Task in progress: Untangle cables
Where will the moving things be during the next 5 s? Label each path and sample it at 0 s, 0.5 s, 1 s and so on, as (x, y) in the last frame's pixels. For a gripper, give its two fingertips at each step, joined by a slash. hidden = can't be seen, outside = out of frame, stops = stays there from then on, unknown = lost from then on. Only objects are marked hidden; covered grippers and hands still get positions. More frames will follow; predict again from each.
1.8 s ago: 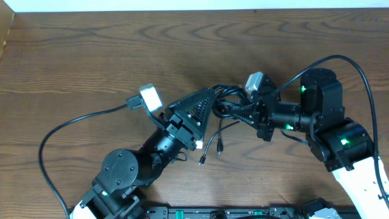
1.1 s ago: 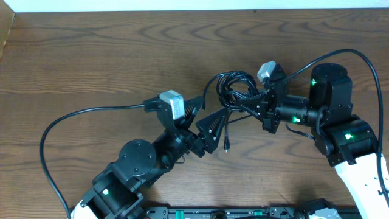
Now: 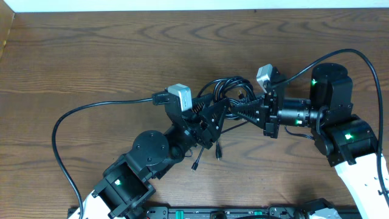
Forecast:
black cable: (229, 102) (229, 102) (232, 103) (229, 103) (227, 105) (232, 106) (228, 104) (225, 104) (224, 109) (224, 112) (225, 114)
black cable: (230, 109) (230, 109) (235, 109) (233, 111) (232, 112) (233, 110) (229, 109) (227, 110) (226, 116) (225, 118) (226, 120)
robot's left gripper: (214, 95)/(228, 101) (222, 95)/(223, 96) (225, 90)/(225, 90) (218, 90)/(219, 90) (213, 86)/(213, 86) (192, 88)/(204, 90) (207, 98)/(218, 103) (215, 107)/(224, 113) (211, 102)/(222, 108) (209, 99)/(222, 107) (211, 97)/(226, 106)
robot's right gripper: (233, 108)/(233, 108) (232, 109)/(233, 108) (237, 111)/(237, 110) (236, 112)/(236, 111) (236, 111)/(236, 110) (238, 110)/(238, 110) (235, 111)/(235, 110) (231, 110)/(231, 109) (230, 116)/(230, 116) (230, 120)/(230, 119) (230, 124)/(230, 123)

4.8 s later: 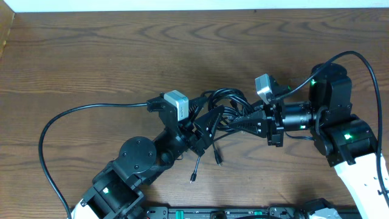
black cable: (224, 113) (225, 115) (226, 116) (226, 119) (226, 122) (227, 124) (227, 118) (222, 112) (214, 109) (221, 114) (227, 116)
black cable: (226, 119) (227, 121) (228, 122) (227, 125) (230, 129) (233, 132) (232, 129) (228, 125) (221, 122) (227, 128) (233, 134)
robot's left gripper: (208, 98)/(223, 107) (223, 100)/(228, 104) (225, 103)/(227, 104) (225, 108)/(226, 109) (227, 111)/(228, 112) (232, 116)/(233, 117) (224, 112)/(225, 112) (206, 106)/(207, 107) (209, 106)/(210, 106) (219, 113)/(220, 114) (228, 115)/(229, 116)
robot's right gripper: (230, 123)/(230, 122) (230, 124)/(230, 123) (230, 122)/(230, 114) (230, 119)/(236, 97) (230, 115)/(235, 90) (233, 104)/(238, 86) (236, 98)/(236, 98) (242, 89)/(242, 89) (250, 87)/(256, 82) (237, 109)/(247, 85) (236, 112)/(239, 99)

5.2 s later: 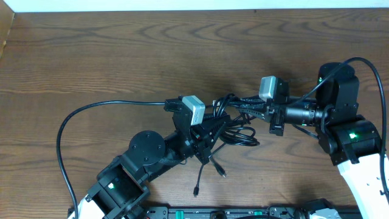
black cable: (228, 117) (225, 117) (217, 113) (210, 109) (227, 113) (237, 115) (259, 113) (275, 108) (251, 107) (227, 106) (205, 105)
black cable: (235, 136) (226, 136) (225, 129) (225, 122) (237, 130) (250, 135) (268, 141) (272, 142) (258, 135) (244, 128) (231, 123)
robot's left gripper: (228, 116)/(229, 117) (207, 109)/(208, 110) (197, 104)/(198, 104) (215, 106)/(216, 106) (228, 112)/(229, 113) (240, 116)/(241, 118) (265, 138)/(266, 140) (258, 145)/(259, 146) (238, 123)/(239, 124) (218, 107)/(219, 108) (223, 100)/(224, 101)
robot's right gripper: (238, 106)/(238, 106) (240, 106)/(240, 106) (256, 92)/(256, 92) (258, 95)/(270, 82) (248, 117)/(256, 89) (243, 119)/(253, 86) (260, 84)/(289, 70) (309, 73)/(348, 76) (317, 79)/(355, 83) (274, 100)/(299, 80) (258, 113)/(271, 88)

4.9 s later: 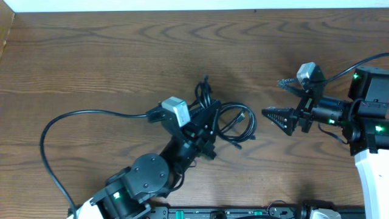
black cable: (207, 105) (197, 103) (187, 101) (176, 99) (191, 109) (212, 126) (222, 130) (213, 129) stops
black cable: (232, 122) (228, 128) (224, 133) (220, 139) (216, 134) (232, 145) (236, 150) stops
robot's left gripper: (219, 102)/(220, 102) (232, 97)/(233, 98) (219, 95)/(220, 96) (186, 96)/(187, 97) (196, 102)/(197, 103) (224, 104)/(231, 106) (195, 104)/(225, 108) (154, 126)/(180, 121) (143, 133)/(170, 129) (121, 132)/(153, 130) (119, 135)/(151, 132)
robot's right gripper: (262, 111)/(277, 86) (245, 117)/(260, 95) (257, 118)/(284, 105) (261, 116)/(289, 106) (274, 96)/(306, 94) (270, 98)/(301, 95) (270, 99)/(301, 95) (260, 103)/(287, 97) (250, 105)/(273, 105) (245, 107)/(259, 110) (237, 114)/(252, 115)

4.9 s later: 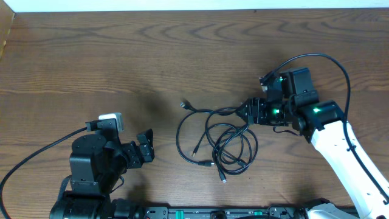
black cable: (213, 129) (213, 129) (213, 129) (210, 130) (213, 120) (212, 114) (210, 108) (209, 107) (207, 112) (206, 117) (206, 118)
black cable: (234, 150) (234, 150) (234, 150) (234, 150) (230, 130) (226, 127) (223, 125) (220, 126) (219, 132) (217, 138) (216, 139)
robot's left gripper: (119, 134)/(151, 131) (120, 137)/(152, 134) (120, 137)/(152, 134) (120, 137)/(152, 134) (120, 137)/(152, 134) (125, 140)/(156, 137) (161, 122)/(184, 135) (163, 119)/(186, 134) (161, 114)/(184, 124) stops
robot's right gripper: (237, 112)/(252, 114) (239, 122)/(252, 123) (241, 121)/(246, 122) (241, 121)/(241, 121) (232, 95)/(232, 95) (242, 80)/(242, 80) (239, 78)/(239, 78) (237, 76)/(237, 76) (243, 92)/(259, 89) (243, 101)/(273, 102) (219, 118)/(239, 116)

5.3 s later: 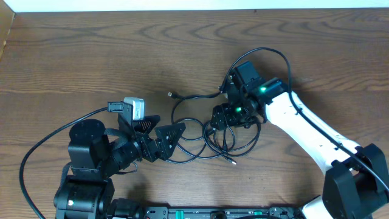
black cable: (206, 118) (206, 118) (206, 118) (206, 117) (209, 120) (211, 124) (229, 128) (237, 128) (229, 123) (230, 120) (233, 117)
black cable: (216, 139) (216, 139) (216, 139) (216, 138) (214, 139) (211, 139) (230, 141) (241, 141) (230, 139) (231, 139) (236, 139)
robot's left gripper: (161, 117)/(184, 126) (161, 117)/(184, 126) (161, 117)/(184, 126) (161, 117)/(184, 126) (161, 117)/(184, 126) (161, 117)/(184, 126) (158, 114)/(182, 122) (172, 115)/(192, 129) (198, 115)/(210, 132) (212, 117)/(228, 138) (220, 114)/(234, 140)
robot's right gripper: (211, 125)/(230, 122) (207, 129)/(220, 127) (208, 130)/(214, 129) (211, 127)/(214, 126) (209, 129)/(209, 129) (213, 123)/(213, 123) (232, 108)/(232, 108) (229, 107)/(229, 107) (222, 120)/(222, 120) (219, 111)/(219, 111) (227, 109)/(227, 109)

